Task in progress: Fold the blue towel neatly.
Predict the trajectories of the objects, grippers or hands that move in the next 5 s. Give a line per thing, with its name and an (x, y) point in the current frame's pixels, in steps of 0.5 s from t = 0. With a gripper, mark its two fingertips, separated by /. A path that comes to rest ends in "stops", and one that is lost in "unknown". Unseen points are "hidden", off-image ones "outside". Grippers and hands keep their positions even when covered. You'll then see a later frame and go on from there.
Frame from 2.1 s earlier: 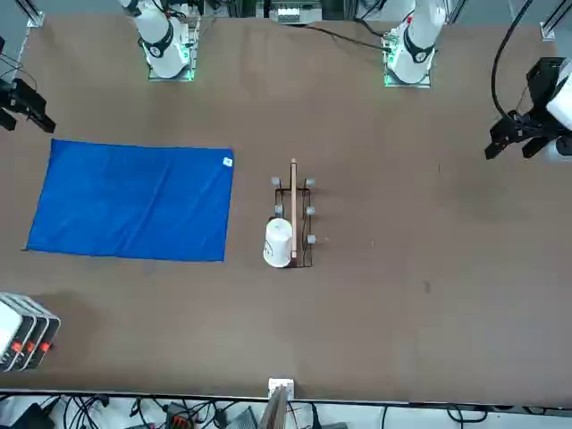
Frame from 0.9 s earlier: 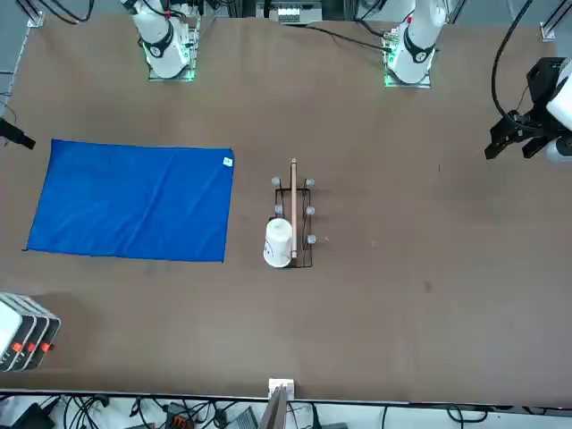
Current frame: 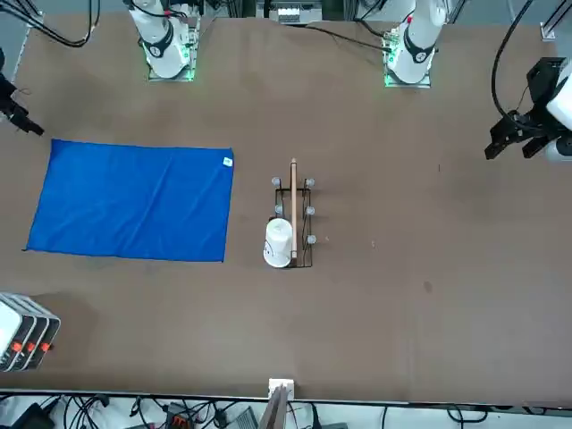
blue towel: (133, 202) (133, 202) (133, 202) (133, 202) (133, 202) (133, 202) (133, 202) (132, 202) (140, 205) (148, 207) (155, 210)
left gripper: (43, 131)/(39, 135) (51, 138)/(47, 141) (60, 144)/(55, 147) (60, 145)/(57, 149) (61, 146)/(58, 150) (62, 147)/(59, 151) (55, 147)/(53, 151) (52, 153)/(49, 157) (71, 166)/(69, 170) (91, 178)/(89, 183) (113, 188)/(110, 192)

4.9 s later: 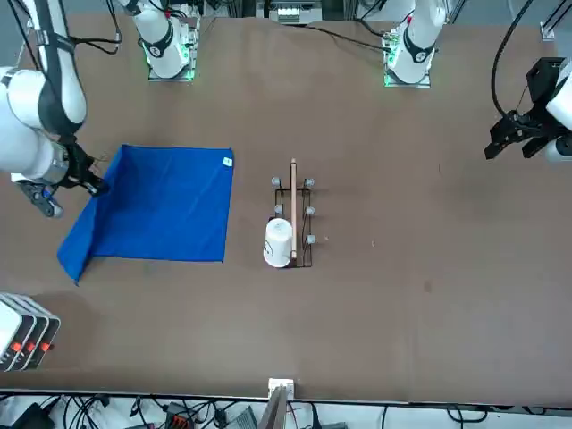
blue towel: (154, 209) (157, 212) (166, 211) (171, 209) (174, 207) (178, 205) (179, 205) stops
left gripper: (108, 188)/(105, 192) (127, 189)/(124, 193) (160, 177)/(157, 181) (182, 161)/(180, 164) (202, 148)/(199, 151) (216, 139)/(213, 142) (226, 138)/(224, 140) (236, 137)/(233, 140) stops

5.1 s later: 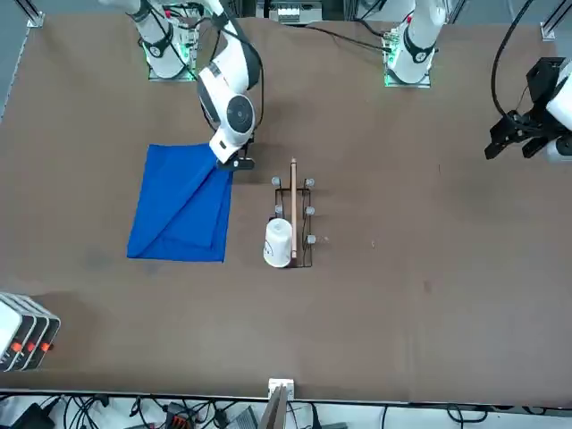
left gripper: (238, 140)/(235, 143) (239, 142)/(235, 145) (240, 153)/(235, 157) (233, 192)/(228, 197) (216, 236)/(211, 241) (214, 253)/(210, 259) (215, 258)/(210, 263) stops

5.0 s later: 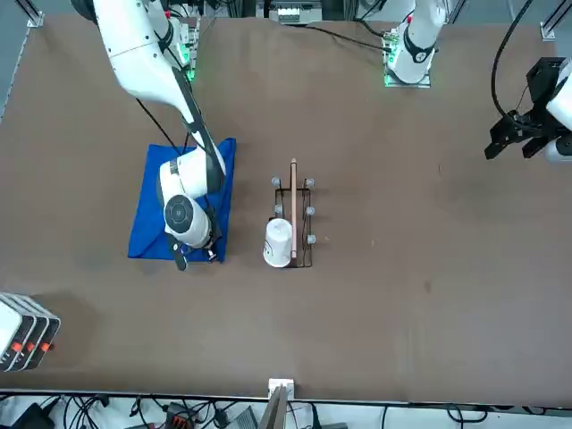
left gripper: (215, 258)/(212, 262) (214, 256)/(212, 259) (214, 255)/(212, 258) (215, 254)/(213, 257) (217, 254)/(214, 256) (224, 251)/(222, 254) (230, 253)/(228, 256) (233, 256)/(230, 259) (235, 257)/(232, 260) stops

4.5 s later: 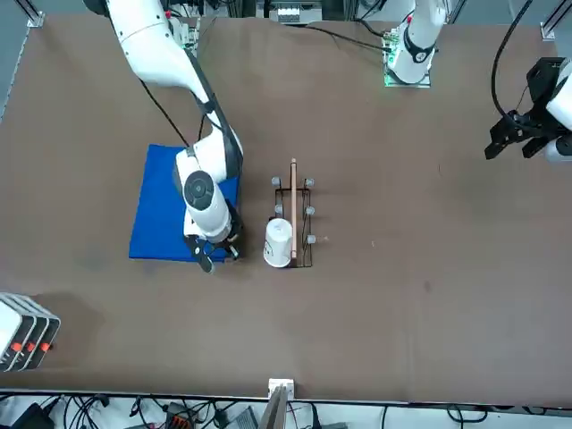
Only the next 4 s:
left gripper: (238, 257)/(235, 260) (239, 258)/(235, 261) (240, 258)/(235, 263) (234, 256)/(229, 261) (195, 243)/(190, 249) (130, 222)/(126, 231) (85, 196)/(76, 203) (74, 167)/(50, 168) (63, 138)/(25, 134)

